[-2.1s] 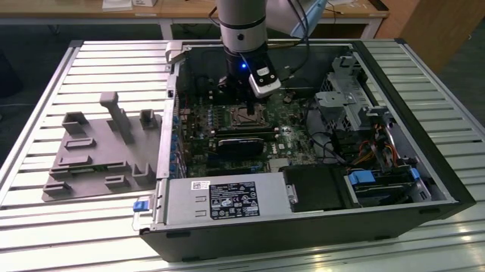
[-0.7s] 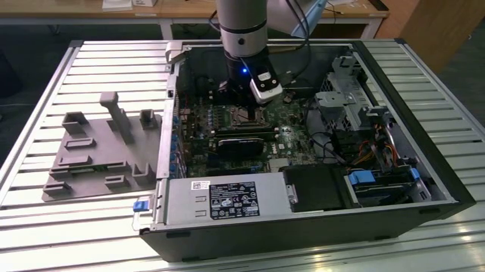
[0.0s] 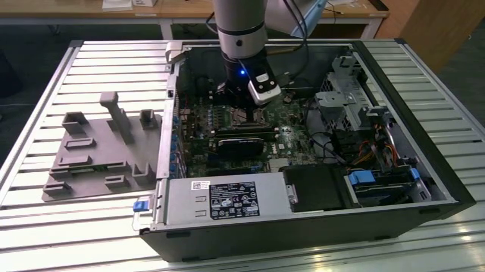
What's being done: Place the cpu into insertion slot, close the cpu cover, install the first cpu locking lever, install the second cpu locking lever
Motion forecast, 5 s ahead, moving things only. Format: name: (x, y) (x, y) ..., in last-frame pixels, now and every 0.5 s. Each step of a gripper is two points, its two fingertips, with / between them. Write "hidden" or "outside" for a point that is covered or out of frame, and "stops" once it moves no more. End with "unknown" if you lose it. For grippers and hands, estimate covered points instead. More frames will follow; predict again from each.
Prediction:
gripper: (251, 121)/(251, 121) (249, 122)/(249, 122) (247, 123)/(247, 123) (246, 125)/(246, 125) (245, 126)/(245, 126) (244, 127)/(244, 127) (243, 126)/(243, 126) stops

